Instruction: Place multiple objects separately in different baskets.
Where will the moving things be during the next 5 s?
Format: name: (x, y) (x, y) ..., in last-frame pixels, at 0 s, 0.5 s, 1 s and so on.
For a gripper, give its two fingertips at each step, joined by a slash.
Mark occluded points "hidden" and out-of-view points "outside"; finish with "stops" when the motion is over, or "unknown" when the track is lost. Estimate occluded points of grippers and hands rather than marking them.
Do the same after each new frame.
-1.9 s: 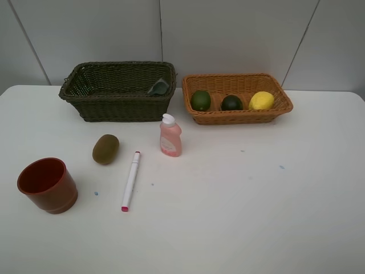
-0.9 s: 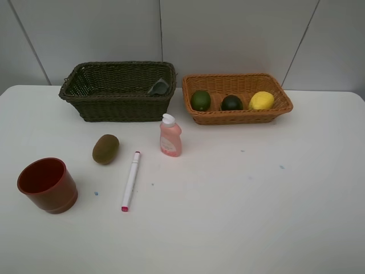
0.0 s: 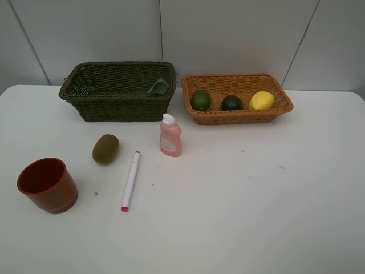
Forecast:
red cup: (48, 186) (48, 186) (48, 186) (48, 186) (41, 187) (46, 137) (52, 86) (57, 36) (82, 63) (98, 83) (96, 85)
left gripper: outside (0, 164)/(23, 156) (0, 191)/(36, 184) (1, 194)/(43, 189) (24, 192)/(31, 189) (27, 142)/(35, 139) (31, 92)/(39, 89) (34, 42)/(43, 39) (64, 65)/(71, 63) (83, 84)/(89, 82) (82, 87)/(88, 85)

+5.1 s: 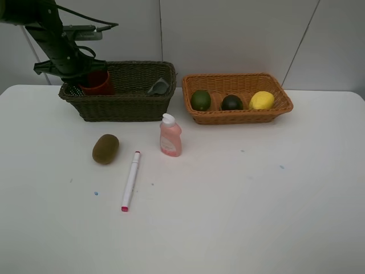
brown kiwi: (106, 149) (106, 149) (106, 149) (106, 149) (106, 149) (106, 149) (106, 149) (106, 149) (105, 149) (99, 150) (104, 123)
left gripper: (82, 87)/(88, 85) (69, 89)/(99, 85) (69, 82)/(101, 79) (55, 64)/(93, 64) (66, 84)/(106, 88) (82, 116)/(118, 122) (86, 137)/(121, 143) (90, 155)/(122, 160) (87, 150)/(119, 155) (86, 150)/(112, 155) (91, 123)/(117, 128)

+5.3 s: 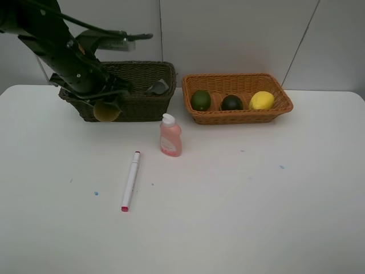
brown kiwi: (107, 107) (154, 40) (177, 60) (200, 81) (211, 89) (216, 89) (228, 91) (234, 93) (229, 93) stops
left gripper: (94, 108)/(120, 112) (142, 38)/(170, 44) (166, 58)/(190, 64) (191, 78)/(211, 85) (202, 86)/(221, 92) (203, 83)/(225, 88) (204, 80)/(228, 86) (198, 71)/(216, 78) (185, 49)/(195, 58) (160, 68)/(174, 66) (141, 111)/(160, 98)

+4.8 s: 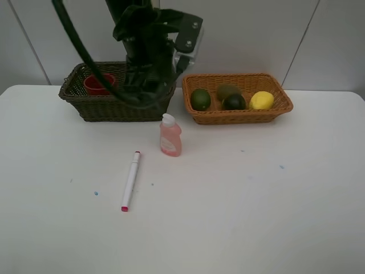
pink bottle with white cap: (171, 136) (171, 136) (171, 136) (171, 136) (171, 136) (171, 136) (169, 136) (168, 132) (166, 107) (149, 44) (124, 31)
left gripper: (137, 103)/(155, 91) (150, 129)/(170, 113) (154, 135)/(174, 118) (158, 140)/(178, 123) (163, 146)/(182, 128) (164, 145)/(179, 130) (164, 144)/(176, 131) (164, 140)/(173, 129) (161, 114)/(171, 104) (145, 50)/(153, 44) (120, 29)/(129, 36)

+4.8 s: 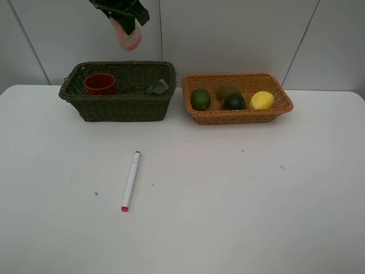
pink bottle with white cap: (125, 30) (122, 34) (135, 81) (137, 81) (136, 92) stops
left gripper: (121, 27)/(129, 34) (118, 32)/(128, 39) (131, 79)/(140, 85) (132, 79)/(142, 84) (125, 78)/(151, 84) (124, 78)/(153, 83) (105, 35)/(140, 41) (83, 34)/(128, 34) (72, 108)/(116, 103) (74, 145)/(117, 137) (88, 169)/(128, 162)

